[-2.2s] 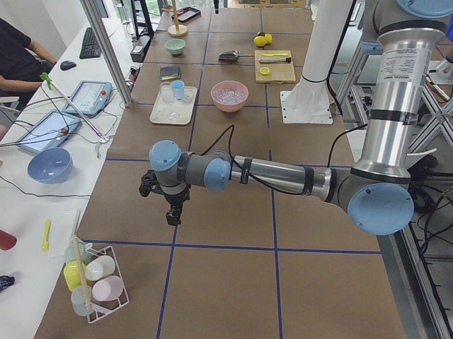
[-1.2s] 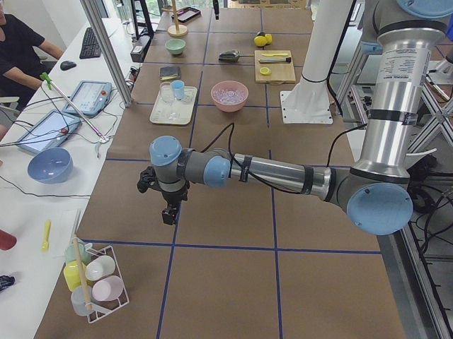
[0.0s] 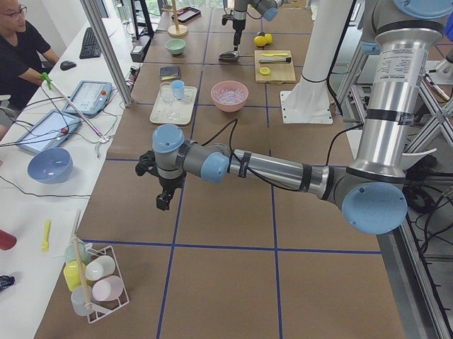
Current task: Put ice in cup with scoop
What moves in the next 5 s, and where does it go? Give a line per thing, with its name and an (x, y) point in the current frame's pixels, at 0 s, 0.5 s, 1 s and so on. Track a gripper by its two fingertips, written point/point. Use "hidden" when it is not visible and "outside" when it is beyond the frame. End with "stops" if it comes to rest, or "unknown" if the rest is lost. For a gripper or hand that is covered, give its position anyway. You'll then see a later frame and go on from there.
robot's left gripper: (167, 208)/(179, 188) (163, 204)/(177, 185) (163, 202)/(177, 184) (163, 202)/(177, 184) (163, 202)/(177, 184) (162, 198)/(176, 180) (166, 186)/(180, 169) (185, 155)/(200, 142) (209, 126)/(224, 117) (222, 116)/(237, 110) (216, 116)/(232, 113)
robot's right gripper: (237, 53)/(239, 47) (246, 58)/(250, 51) (248, 60)/(251, 52) (248, 62)/(251, 55) (247, 63)/(249, 58) (246, 61)/(247, 59) (244, 58)/(244, 57) (239, 58)/(239, 57) (241, 58)/(240, 56) (246, 58)/(244, 57) (249, 59)/(247, 57)

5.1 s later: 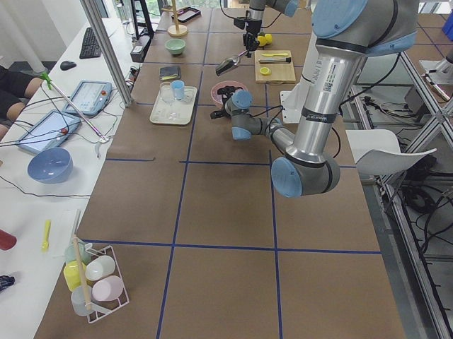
metal scoop: (229, 64) (232, 66) (234, 68) (235, 69) (236, 70) (236, 69) (236, 68) (233, 71) (232, 72) stops
robot's left gripper: (215, 117)/(230, 114) (219, 115)/(234, 111) (227, 112)/(242, 110) (224, 110)/(240, 110) (218, 112)/(234, 112) (218, 113)/(233, 113) (220, 114)/(236, 114) (222, 115)/(238, 114) (223, 113)/(239, 112) stops
robot's right gripper: (249, 59)/(247, 58) (252, 61)/(250, 60) (253, 61)/(251, 60) (254, 62)/(252, 61) (254, 63)/(252, 62) (253, 57)/(250, 56) (250, 53)/(247, 51) (246, 53)/(243, 52) (244, 52)/(240, 51) (241, 54)/(238, 53) (243, 57)/(239, 56)

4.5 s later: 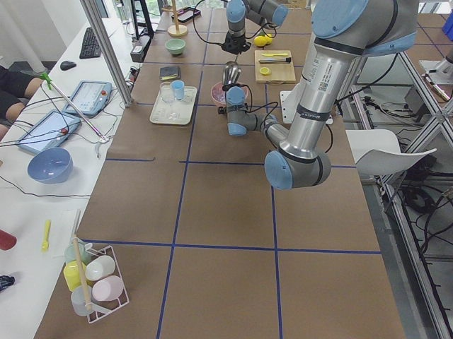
metal scoop: (231, 73) (233, 75) (233, 78) (233, 80) (233, 83) stops
robot's right gripper: (241, 54)/(238, 53) (243, 57)/(239, 56) (244, 60)/(241, 59) (243, 65)/(240, 64) (242, 69)/(239, 68) (242, 73)/(239, 72) stops

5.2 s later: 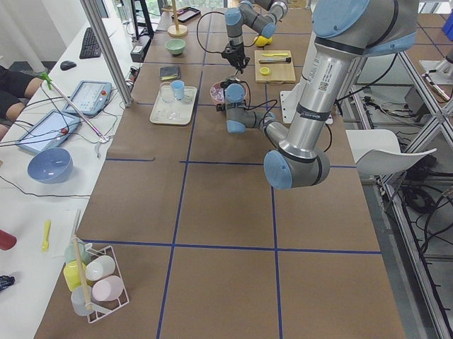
metal scoop: (230, 83) (229, 80) (228, 77) (213, 74) (199, 70) (189, 67) (188, 68) (188, 68) (187, 68) (188, 63) (191, 55)
robot's right gripper: (243, 75)/(240, 74) (242, 75)/(239, 74) (241, 72)/(238, 71) (230, 62)/(227, 61) (215, 60)/(213, 59) (208, 61)/(206, 59) (207, 59)/(205, 58) (207, 60)/(205, 58) (205, 58)/(203, 57) (205, 57)/(203, 56) (206, 52)/(204, 50)

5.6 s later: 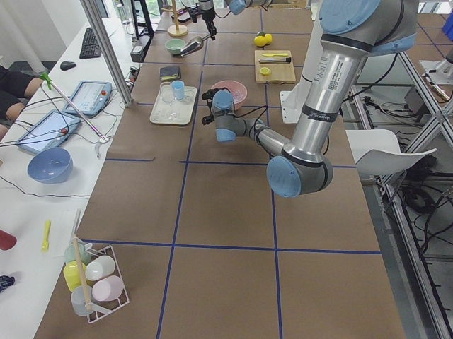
metal scoop: (193, 46) (203, 45) (212, 45) (218, 51) (219, 52) stops
robot's left gripper: (208, 122)/(223, 116) (200, 143)/(213, 131) (198, 160)/(209, 146) (199, 172)/(209, 156) (199, 178)/(209, 162) (199, 177)/(209, 161) (197, 178)/(207, 161) (197, 178)/(207, 161) (186, 183)/(195, 164) (182, 207)/(192, 186) (186, 225)/(195, 202)
robot's right gripper: (215, 42)/(213, 40) (221, 41)/(221, 39) (231, 47)/(231, 46) (236, 54)/(236, 52) (238, 56)/(237, 54) (238, 56)/(238, 54) (238, 57)/(238, 55) (238, 59)/(238, 52) (233, 53)/(233, 45) (224, 38)/(224, 30) (221, 21)/(221, 15)

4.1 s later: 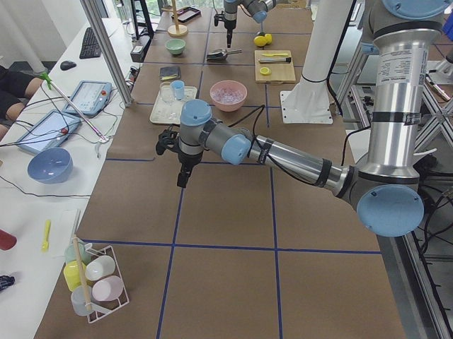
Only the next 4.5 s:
robot's left gripper: (183, 187)/(192, 167) (183, 215)/(193, 194) (188, 226)/(198, 203) (193, 230)/(202, 207) (194, 234)/(202, 211) (199, 241)/(205, 217) stops
robot's right gripper: (230, 49)/(231, 42) (222, 33)/(223, 26) (221, 19)/(221, 13) (223, 16)/(222, 9) (225, 14)/(223, 8) (227, 12)/(225, 6) (227, 12)/(225, 6) stops

